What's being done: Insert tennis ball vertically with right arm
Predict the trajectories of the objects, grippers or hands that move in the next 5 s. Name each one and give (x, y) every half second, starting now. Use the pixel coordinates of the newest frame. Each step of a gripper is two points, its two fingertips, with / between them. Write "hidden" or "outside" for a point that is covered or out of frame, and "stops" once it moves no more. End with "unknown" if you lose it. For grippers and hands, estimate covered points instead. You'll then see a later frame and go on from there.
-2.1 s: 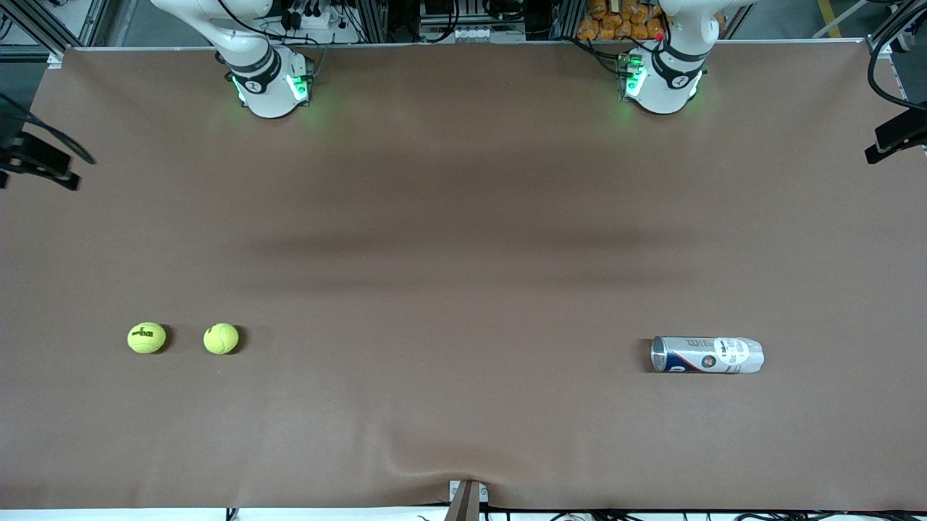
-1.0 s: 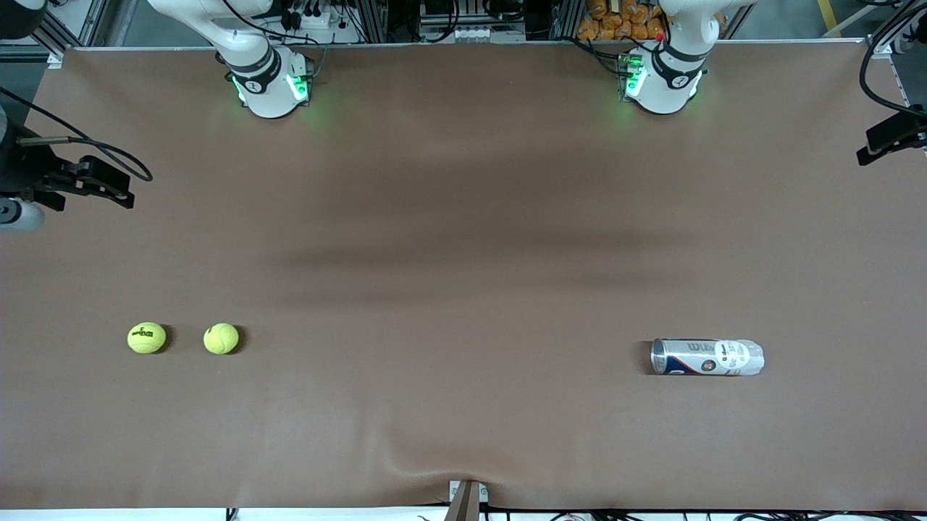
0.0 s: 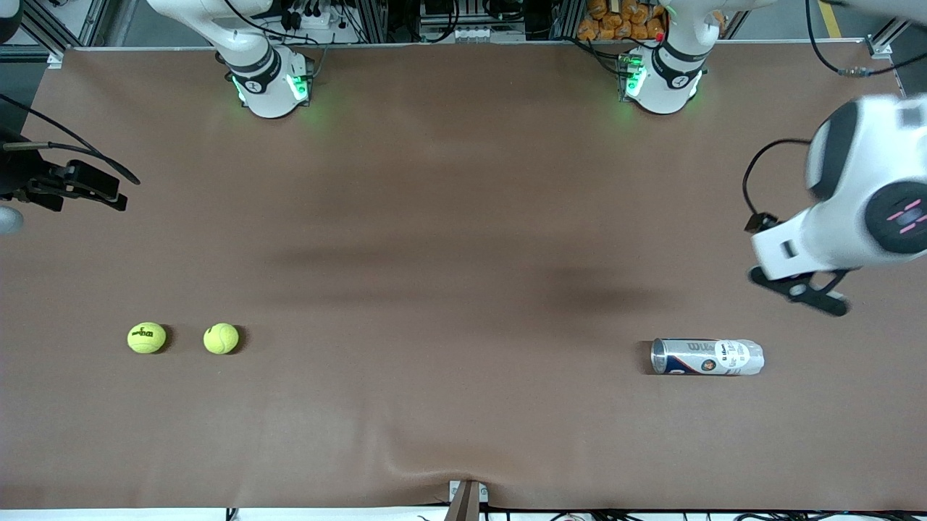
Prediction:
yellow tennis ball: (220, 339) (220, 339) (220, 339) (220, 339) (220, 339) (221, 339) (221, 341) (208, 336) (174, 308) (138, 270) (128, 228)
clear tennis ball can: (707, 356) (707, 356) (707, 356) (707, 357) (707, 356) (705, 355) (697, 359) (650, 354) (571, 341) (486, 327) (432, 314)
robot's left gripper: (762, 235)/(819, 256) (734, 278)/(768, 315) (704, 315)/(722, 355) (686, 329)/(699, 368) (682, 333)/(694, 371) (685, 339)/(693, 367) (676, 348)/(682, 369) (632, 345)/(639, 368) (545, 322)/(555, 344) (468, 320)/(481, 343) (385, 301)/(400, 321)
robot's right gripper: (65, 206)/(124, 205) (77, 215)/(133, 212) (111, 259)/(159, 255) (156, 292)/(199, 289) (187, 324)/(227, 320) (198, 339)/(237, 335) (207, 344)/(238, 340) (200, 345)/(228, 341) (163, 311)/(196, 305) (110, 263)/(149, 257) (94, 217)/(137, 211)

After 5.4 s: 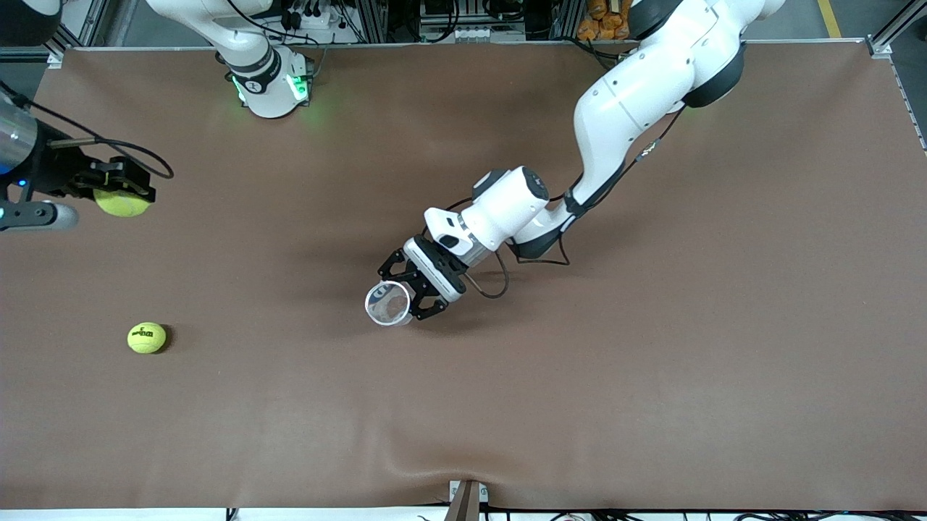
yellow tennis ball: (122, 198) (126, 191) (131, 184) (181, 193) (249, 224) (323, 247) (356, 277) (364, 283) (372, 288) (379, 292) (382, 291)
robot's right gripper: (112, 198)/(152, 195) (119, 187)/(157, 184) (122, 184)/(160, 182) (161, 189)/(199, 189) (237, 222)/(272, 227) (312, 243)/(344, 252) (345, 274)/(374, 283) (355, 280)/(384, 290) (362, 280)/(391, 289) (353, 279)/(394, 293) (323, 284)/(365, 298)

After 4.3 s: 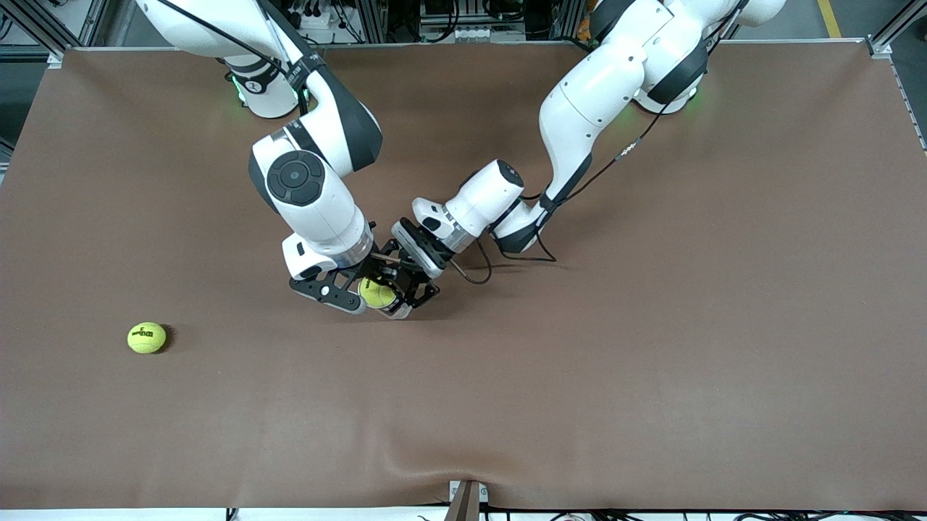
yellow tennis ball with black logo: (146, 337) (146, 337) (146, 337) (146, 337) (146, 337) (146, 337) (146, 337) (151, 337) (151, 337) (175, 322) (222, 305)
robot's right gripper: (357, 277)/(397, 290) (322, 288)/(364, 302) (320, 284)/(363, 295) (167, 304)/(215, 302) (99, 311)/(146, 310) (99, 338)/(142, 334) (122, 337)/(162, 334) (133, 333)/(165, 330) (136, 334)/(162, 331) (139, 320)/(168, 317) (210, 298)/(240, 302)

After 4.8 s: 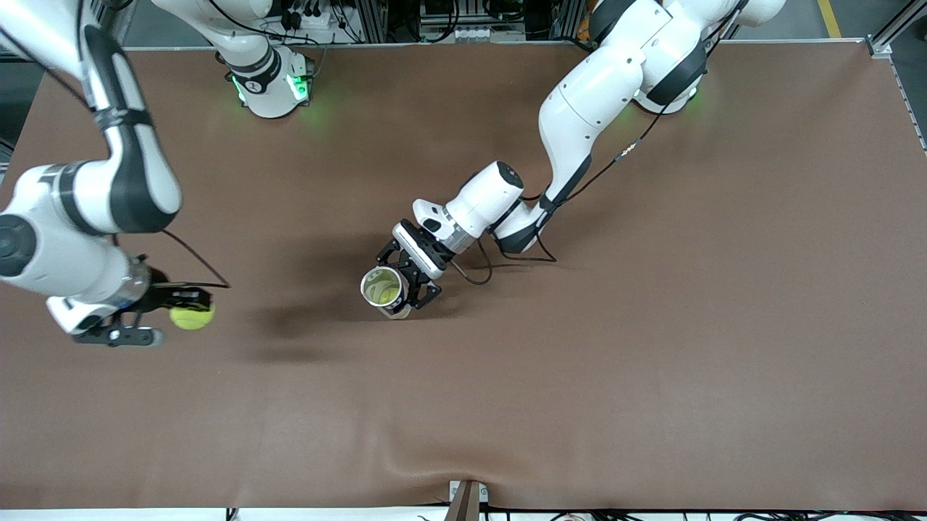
yellow tennis ball with black logo: (191, 311) (274, 294) (336, 282) (372, 275) (380, 278) (381, 288) (381, 288) (385, 289) stops
robot's right gripper: (176, 305)/(207, 306) (268, 283)/(296, 292) (330, 263)/(356, 277) (372, 258)/(397, 271) (369, 262)/(394, 276) (361, 259)/(397, 279) (357, 260)/(394, 281) (327, 271)/(366, 287) (261, 283)/(305, 292) (180, 275)/(226, 278) (128, 222)/(181, 224)

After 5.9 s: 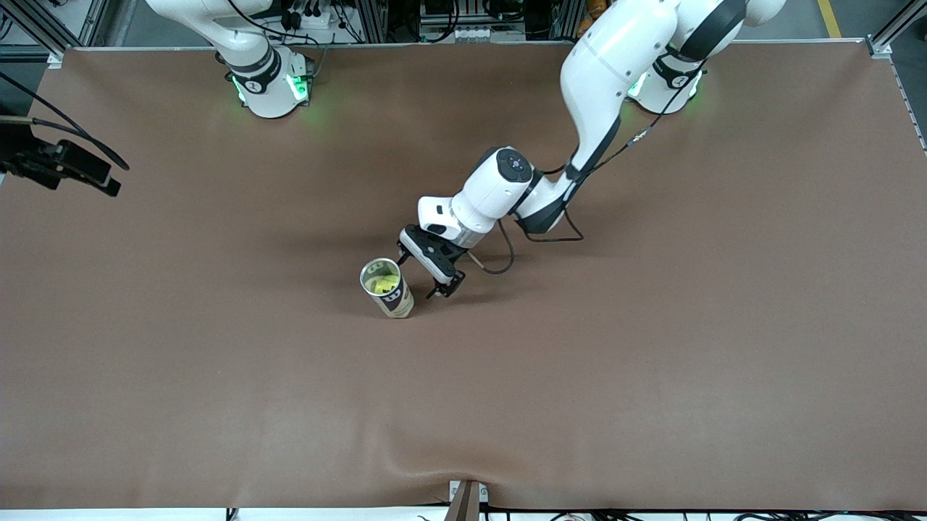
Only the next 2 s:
robot's left gripper: (398, 266)/(426, 296) (442, 253)/(474, 280) (534, 283)/(573, 304) (649, 295)/(696, 311) (727, 259)/(782, 266)
robot's right gripper: (61, 186)/(116, 192) (55, 172)/(113, 176) (31, 163)/(92, 165) (45, 171)/(105, 171) (62, 175)/(122, 173)

